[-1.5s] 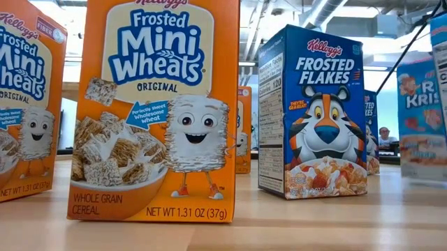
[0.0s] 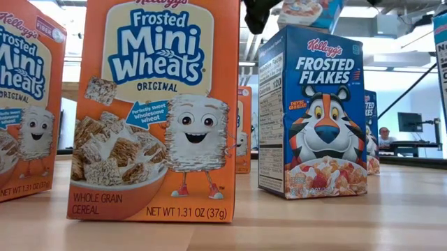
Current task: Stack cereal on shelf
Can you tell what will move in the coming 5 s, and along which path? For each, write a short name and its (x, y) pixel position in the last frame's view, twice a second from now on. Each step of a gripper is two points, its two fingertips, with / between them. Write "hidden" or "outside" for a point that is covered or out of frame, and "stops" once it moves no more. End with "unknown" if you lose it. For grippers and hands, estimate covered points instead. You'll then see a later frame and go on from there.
light blue Rice Krispies box: (316, 0) (314, 0) (312, 0) (309, 0) (305, 0) (302, 0) (303, 0) (290, 0) (236, 0) hidden hidden
robot's left gripper: outside outside outside (294, 2)/outside outside outside outside outside outside (216, 19)/(216, 10) (214, 38)/(215, 31)
robot's right gripper: outside outside/(317, 0) outside/(317, 1) outside outside outside/(308, 1) outside/(308, 0) outside outside outside outside

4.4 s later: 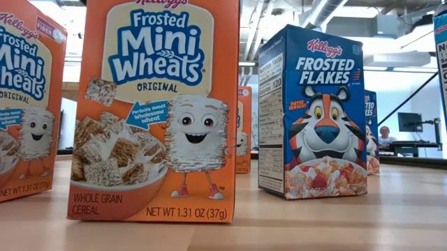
robot's left gripper: (219, 11)/(219, 1) (214, 35)/(214, 27) (219, 52)/(219, 45) (216, 51)/(215, 44) (211, 55)/(211, 49) (214, 60)/(214, 54) (220, 67)/(221, 61) (219, 69)/(220, 63) (216, 69)/(217, 62) (213, 69)/(213, 62) (216, 69)/(217, 63)
robot's right gripper: outside outside outside outside outside outside outside outside outside/(323, 3) stops

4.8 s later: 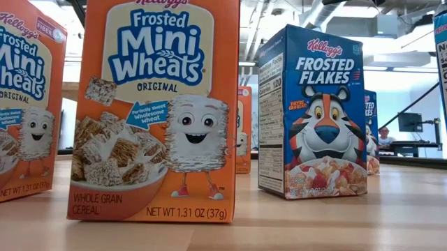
robot's left gripper: (215, 68)/(216, 62) (216, 70)/(216, 64) (216, 70)/(216, 64) (215, 71)/(216, 64) (215, 75)/(215, 65) (209, 73)/(208, 60) (198, 64)/(197, 50) (173, 42)/(173, 28) (162, 35)/(162, 20) (161, 38)/(162, 23) (160, 42)/(161, 26)
robot's right gripper: outside/(323, 3) outside/(323, 3) outside/(323, 4) outside/(323, 4) outside/(323, 4) outside/(321, 6) (268, 32)/(281, 42) (241, 73)/(251, 78) (229, 87)/(236, 91) (225, 83)/(230, 86) (222, 78)/(227, 81)

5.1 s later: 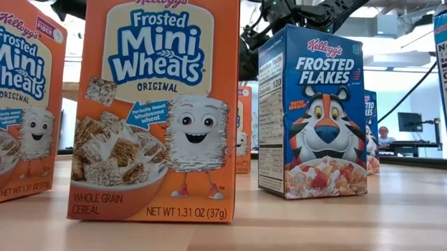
robot's left gripper: (160, 42)/(161, 27) (159, 43)/(162, 29) (158, 47)/(161, 32) (157, 49)/(161, 34) (156, 50)/(161, 35) (155, 51)/(161, 37) (156, 50)/(161, 34) (171, 31)/(167, 6) outside outside outside
robot's right gripper: (222, 78)/(227, 81) (221, 79)/(225, 81) (227, 65)/(230, 68) (241, 72)/(245, 73) (237, 84)/(240, 85) (233, 78)/(237, 79) (237, 66)/(241, 67) (273, 14)/(275, 20) outside/(319, 0) outside outside

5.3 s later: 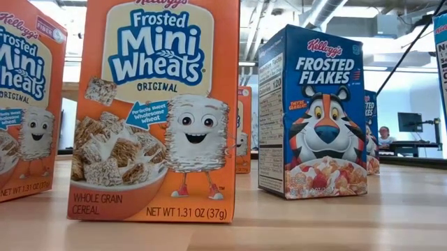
light blue Rice Krispies box: (446, 106) (446, 106) (446, 108) (446, 109) (445, 107) (445, 106) (444, 105) (434, 104) (425, 104) (423, 104) (435, 100)
robot's right gripper: outside outside outside outside/(434, 135) outside/(418, 136) outside/(438, 131) outside/(444, 150) outside/(389, 126) outside/(388, 91) outside/(373, 86) outside/(389, 0)

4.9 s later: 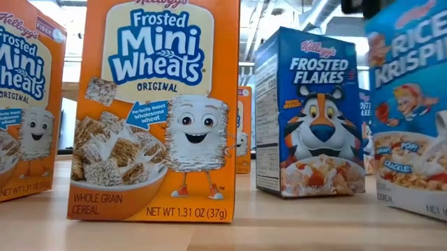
light blue Rice Krispies box: (434, 102) (440, 94) (445, 86) (431, 105) (405, 142) (379, 179) (370, 188) (366, 189) (394, 193) (427, 191) (395, 172)
dark blue Frosted Flakes box: (308, 114) (309, 113) (310, 112) (310, 112) (310, 112) (310, 112) (310, 112) (310, 112) (310, 112) (292, 116) (246, 124)
robot's right gripper: outside/(394, 24) outside outside/(376, 13) outside/(363, 16) outside outside/(445, 125) outside outside outside outside outside

